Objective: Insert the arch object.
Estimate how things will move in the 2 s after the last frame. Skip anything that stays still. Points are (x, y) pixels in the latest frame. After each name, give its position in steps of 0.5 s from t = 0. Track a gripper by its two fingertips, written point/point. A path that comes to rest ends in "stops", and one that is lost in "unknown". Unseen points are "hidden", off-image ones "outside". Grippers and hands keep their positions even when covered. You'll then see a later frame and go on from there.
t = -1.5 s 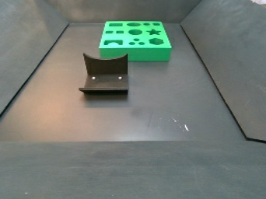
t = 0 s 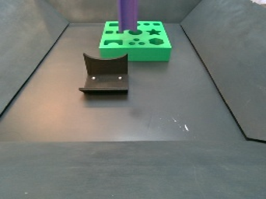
purple arch peg: (128, 14) (120, 17) (112, 20) stops
robot gripper: outside outside (98, 9)/(123, 8) (98, 9)/(123, 9) (100, 15)/(123, 14)

